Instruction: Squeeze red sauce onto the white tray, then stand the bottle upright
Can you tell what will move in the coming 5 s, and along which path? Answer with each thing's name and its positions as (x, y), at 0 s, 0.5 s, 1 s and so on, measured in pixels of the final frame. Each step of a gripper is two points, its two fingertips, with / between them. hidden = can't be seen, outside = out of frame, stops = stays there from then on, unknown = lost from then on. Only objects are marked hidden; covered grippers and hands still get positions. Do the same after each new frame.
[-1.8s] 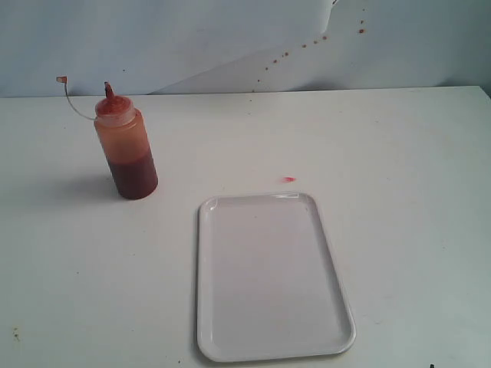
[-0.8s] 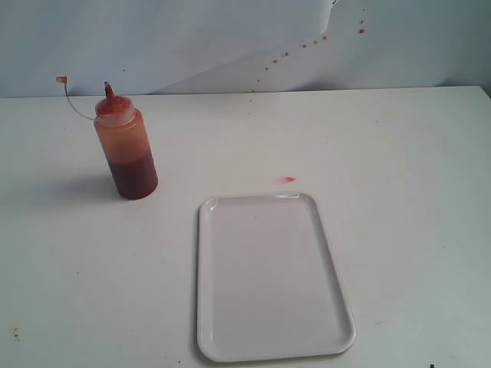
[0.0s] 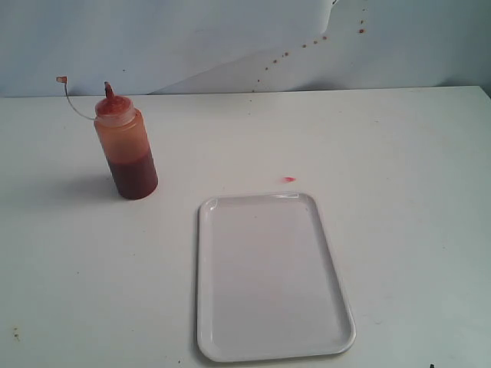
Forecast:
robot's left gripper: outside outside outside outside (94, 149)/(94, 149) (101, 166)/(101, 166) (115, 181)/(115, 181) (107, 177)/(124, 186) (91, 171)/(140, 192) (116, 170)/(158, 188) (126, 157)/(165, 178)

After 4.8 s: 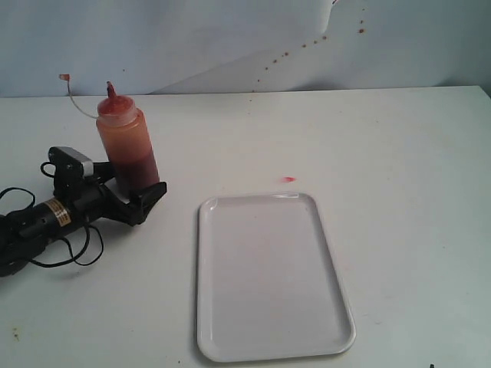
red sauce squeeze bottle: (128, 147) (128, 147) (128, 147) (128, 147) (128, 144) (139, 150) (132, 151) (114, 149) (135, 151) (146, 151) (153, 158)
robot's left gripper: (126, 166)/(164, 186) (126, 143)/(165, 165) (128, 149)/(167, 171) (130, 145)/(168, 166) (133, 151)/(160, 164) (146, 156)/(170, 173) (152, 156)/(172, 184) (112, 137)/(143, 171) (141, 133)/(169, 173) stops

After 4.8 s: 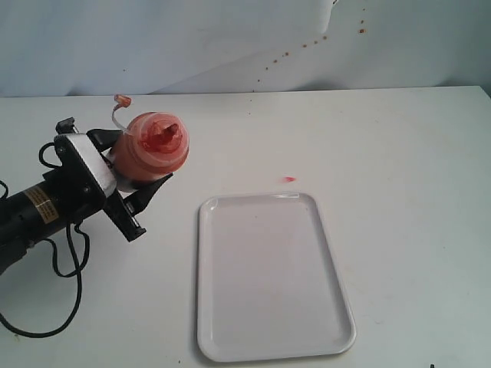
red sauce squeeze bottle: (149, 153) (160, 165) (196, 181) (202, 183) (208, 185) (209, 186) (209, 186) (205, 188) (215, 187) (217, 198) (222, 196)
robot's left gripper: (142, 131)/(169, 172) (154, 134)/(175, 179) (181, 137)/(196, 182) (189, 134)/(200, 179) (194, 139)/(204, 184) (194, 139)/(204, 184) (194, 139)/(204, 184) (195, 142)/(200, 186) (205, 132)/(200, 170) (198, 142)/(189, 177) (203, 136)/(194, 171)
robot's right gripper: outside outside outside outside (489, 201)/(489, 201) (403, 138)/(403, 138) (309, 151)/(309, 151) (275, 149)/(275, 149) (231, 181)/(231, 181) (246, 204)/(246, 204) (236, 209)/(257, 172)

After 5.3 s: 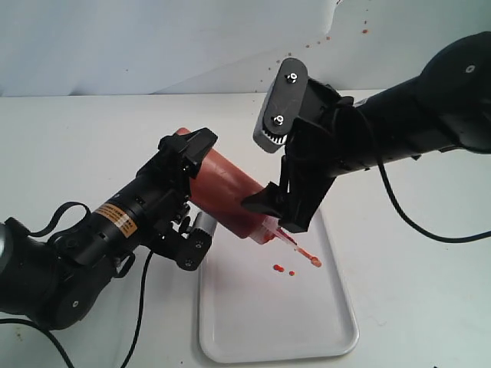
robot's right gripper: (248, 203)/(270, 142) (252, 220)/(271, 160) (249, 224)/(270, 159) (240, 230)/(271, 172) (223, 228)/(257, 173) (217, 232)/(251, 176) (221, 223)/(244, 186) (221, 224)/(244, 187) (212, 239)/(246, 182) (218, 218)/(243, 184) (219, 219)/(243, 185)

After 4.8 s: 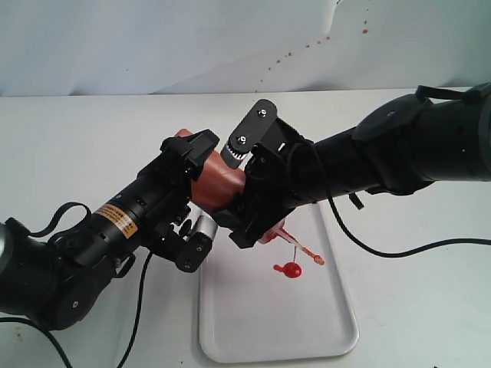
red sauce squeeze bottle: (230, 192) (230, 192) (229, 192) (229, 192) (229, 192) (229, 192) (229, 192) (229, 192) (231, 190) (233, 186) (234, 176)
robot's left gripper: (214, 137)/(201, 169) (214, 138)/(201, 169) (214, 138)/(201, 169) (213, 137)/(200, 169) (213, 137)/(200, 169) (213, 137)/(200, 169) (213, 137)/(200, 169) (213, 137)/(200, 169) (212, 136)/(201, 170) (210, 135)/(203, 171) (202, 131)/(211, 173)
robot's right gripper: (218, 219)/(243, 185) (218, 220)/(242, 186) (220, 247)/(245, 183) (236, 187)/(267, 109) (268, 99)/(324, 24) (385, 31)/(385, 31) (387, 35)/(387, 34) (410, 108)/(410, 107) (409, 126)/(409, 126) stops

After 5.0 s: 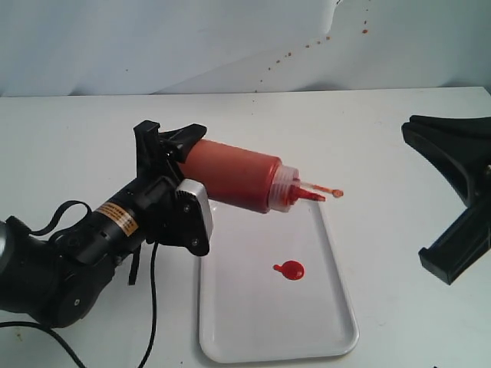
red sauce squeeze bottle: (234, 176) (211, 137) (183, 99) (160, 84) (152, 84) (161, 98) (168, 105) (170, 108) (166, 117) (166, 128) (164, 138)
robot's left gripper: (202, 131)/(211, 173) (186, 122)/(215, 163) (180, 104)/(212, 141) (181, 99)/(209, 124) (165, 111)/(195, 121) (165, 119)/(196, 133) (171, 122)/(201, 139) (173, 123)/(202, 142) (170, 127)/(200, 149) (163, 143)/(192, 165) (142, 141)/(190, 167)
robot's right gripper: (409, 127)/(409, 127) (409, 127)/(409, 127) (409, 127)/(409, 127) (373, 156)/(444, 101) (313, 149)/(374, 110) (198, 136)/(243, 108) (162, 112)/(205, 86) (142, 115)/(177, 88) (147, 123)/(180, 97) (140, 142)/(174, 116) (139, 151)/(173, 127)

